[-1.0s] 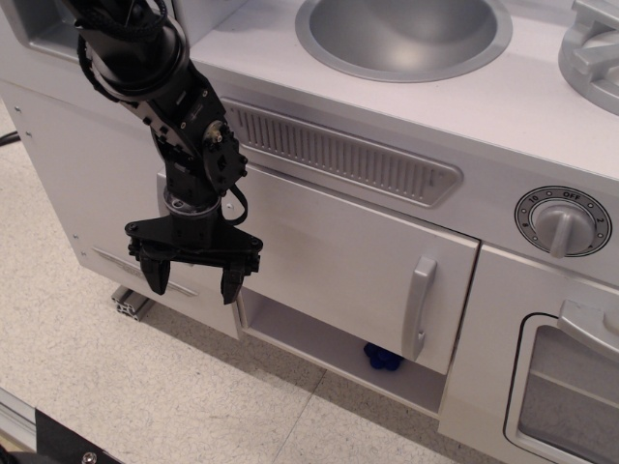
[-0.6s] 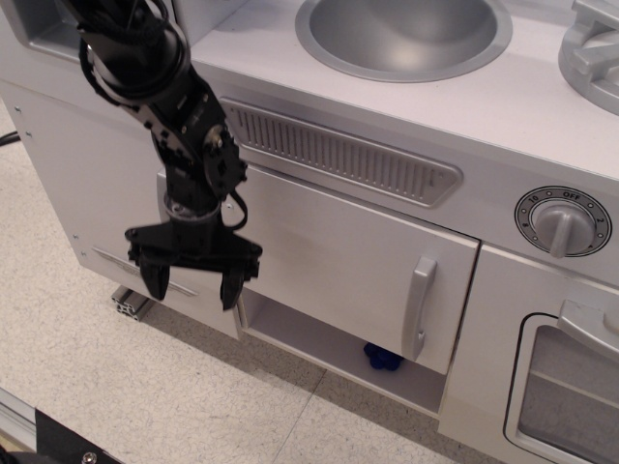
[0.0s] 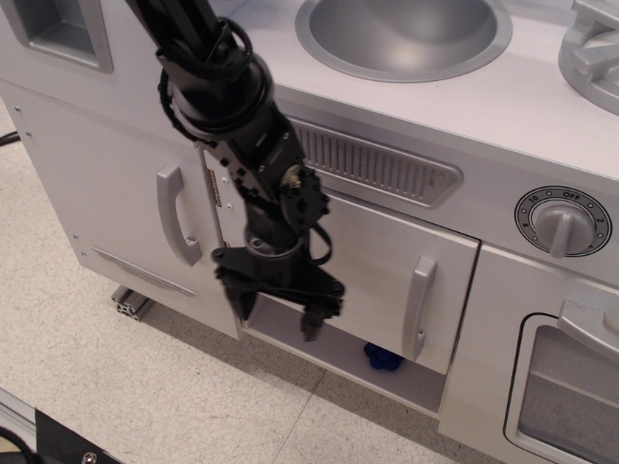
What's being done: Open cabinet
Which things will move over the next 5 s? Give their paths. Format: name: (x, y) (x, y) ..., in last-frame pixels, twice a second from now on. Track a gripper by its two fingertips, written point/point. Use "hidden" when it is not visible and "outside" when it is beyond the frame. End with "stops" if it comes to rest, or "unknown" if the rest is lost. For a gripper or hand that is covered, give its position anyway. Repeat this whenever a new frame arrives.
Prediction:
white cabinet door with gray handle: (338, 262) (338, 262) (338, 262) (338, 262) (338, 262) (317, 289) (316, 293) (316, 293) (316, 293) (310, 297) (281, 320)
black robot gripper: (244, 320)/(309, 340) (315, 322)/(384, 345) (368, 319)/(434, 346) (382, 323)/(425, 341) (395, 329)/(418, 337) (342, 375)/(365, 383) (266, 338)/(307, 359) (311, 270)/(378, 301) (372, 259)/(440, 293) (380, 271)/(446, 304) (323, 313)/(386, 352)

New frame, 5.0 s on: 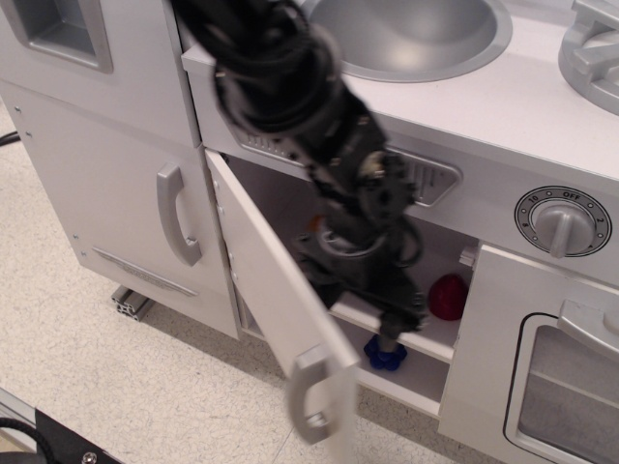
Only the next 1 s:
white cabinet door with gray handle: (281, 320) (183, 328) (114, 288)
black robot gripper: (323, 313)/(386, 352) (224, 306)/(283, 340) (171, 288)/(230, 314)

